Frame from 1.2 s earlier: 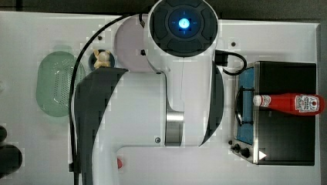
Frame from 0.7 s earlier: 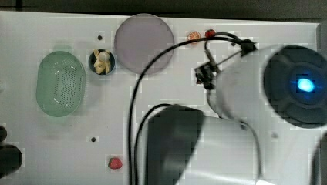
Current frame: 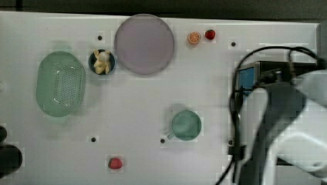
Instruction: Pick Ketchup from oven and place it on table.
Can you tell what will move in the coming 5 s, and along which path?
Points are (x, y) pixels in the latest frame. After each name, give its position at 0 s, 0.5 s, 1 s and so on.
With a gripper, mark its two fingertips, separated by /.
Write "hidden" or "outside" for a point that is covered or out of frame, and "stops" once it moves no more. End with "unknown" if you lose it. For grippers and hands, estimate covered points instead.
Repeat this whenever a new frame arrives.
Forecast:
gripper: (275, 118)/(267, 87) (321, 120)/(320, 89) (308, 128)/(310, 101) (308, 121)/(310, 96) (300, 116)/(301, 96) (293, 73)/(290, 45) (185, 72)/(172, 54) (173, 95)/(162, 81) (185, 102)/(175, 89) (176, 109)/(162, 93) (180, 88)/(165, 67)

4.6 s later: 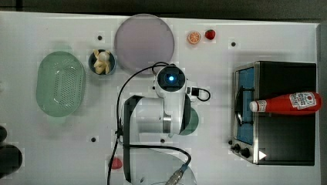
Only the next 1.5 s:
gripper: (176, 107)/(162, 90) (183, 85)/(167, 64) (193, 66)/(171, 36) (189, 69)/(168, 39)

